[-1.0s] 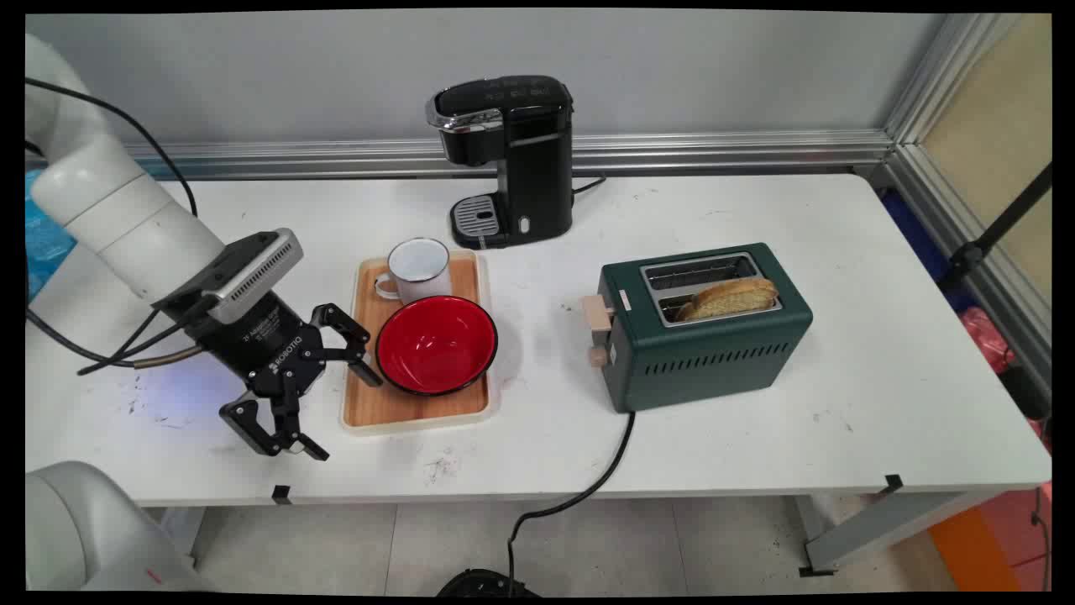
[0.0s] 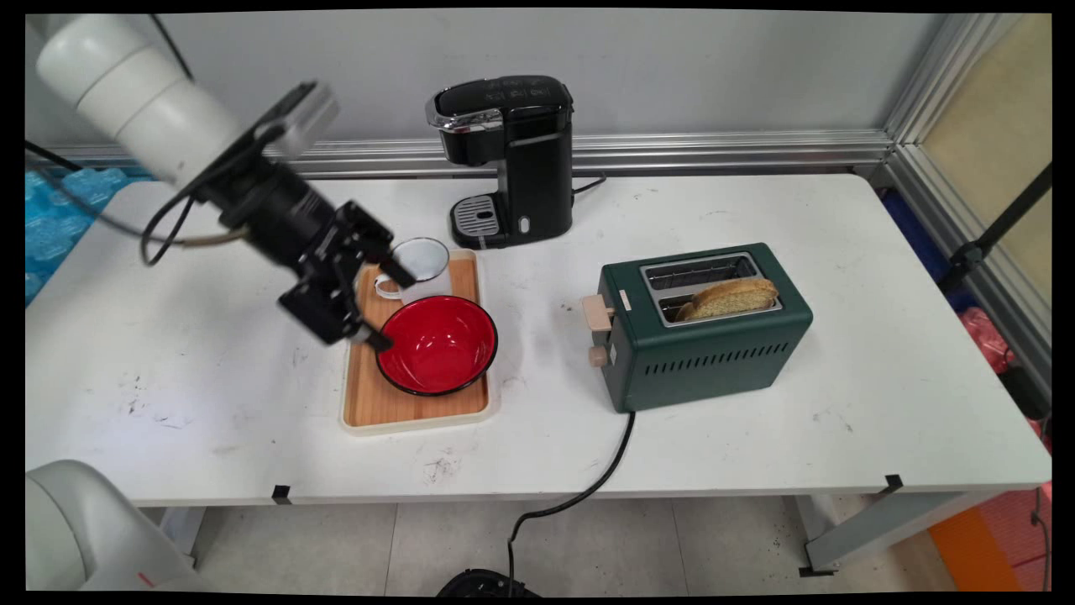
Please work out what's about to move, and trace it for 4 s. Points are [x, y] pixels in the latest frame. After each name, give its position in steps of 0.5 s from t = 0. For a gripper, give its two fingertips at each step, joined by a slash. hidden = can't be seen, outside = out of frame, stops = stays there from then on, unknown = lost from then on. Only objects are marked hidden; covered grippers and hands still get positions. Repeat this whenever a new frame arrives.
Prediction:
black robot gripper: [386, 348]/[412, 281] [457, 306]/[470, 252] [522, 270]/[523, 228] [543, 276]/[544, 241] [564, 282]/[565, 253] [582, 289]/[583, 268] [588, 300]/[589, 291] [592, 314]/[594, 305] [596, 319]/[598, 311]

